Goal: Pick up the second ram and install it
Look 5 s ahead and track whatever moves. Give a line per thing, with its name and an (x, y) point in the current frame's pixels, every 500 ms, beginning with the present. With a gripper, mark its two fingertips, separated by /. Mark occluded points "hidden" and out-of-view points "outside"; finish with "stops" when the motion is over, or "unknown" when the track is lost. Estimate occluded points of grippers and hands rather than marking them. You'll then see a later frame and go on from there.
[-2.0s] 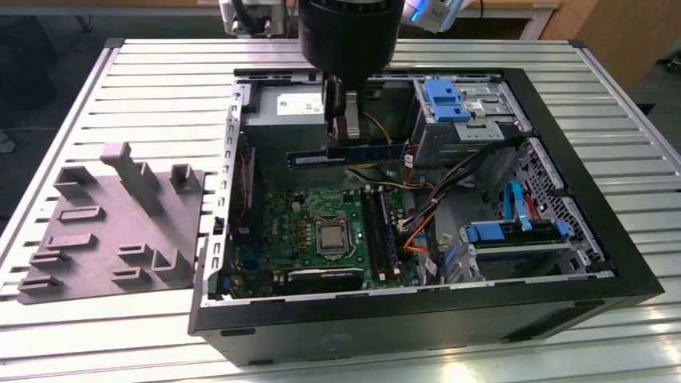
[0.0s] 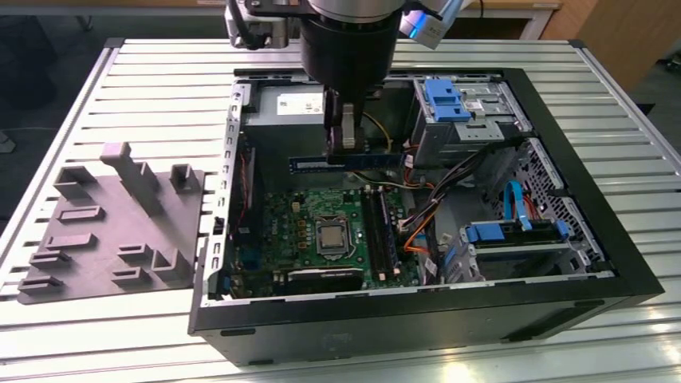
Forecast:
blue RAM stick: (347, 162) (347, 164) (346, 167) (346, 170) (345, 173) stops
gripper: (336, 157)/(336, 158) (336, 159)/(336, 160) (336, 162)/(336, 163) (336, 164)/(336, 165) (335, 167)/(336, 168) (335, 170)/(335, 170) stops

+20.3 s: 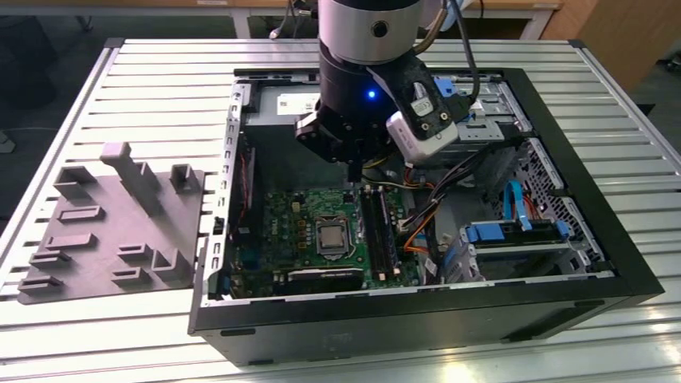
blue RAM stick: (355, 187) (358, 187) (360, 187) (362, 187) (365, 188) (367, 188) (370, 188) (375, 188) stops
gripper: (354, 174)/(353, 174) (356, 174)/(355, 174) (358, 174)/(357, 174) (360, 174)/(359, 174) (363, 174)/(362, 174) (365, 174)/(364, 174) (368, 174)/(367, 174) (372, 174)/(371, 174) stops

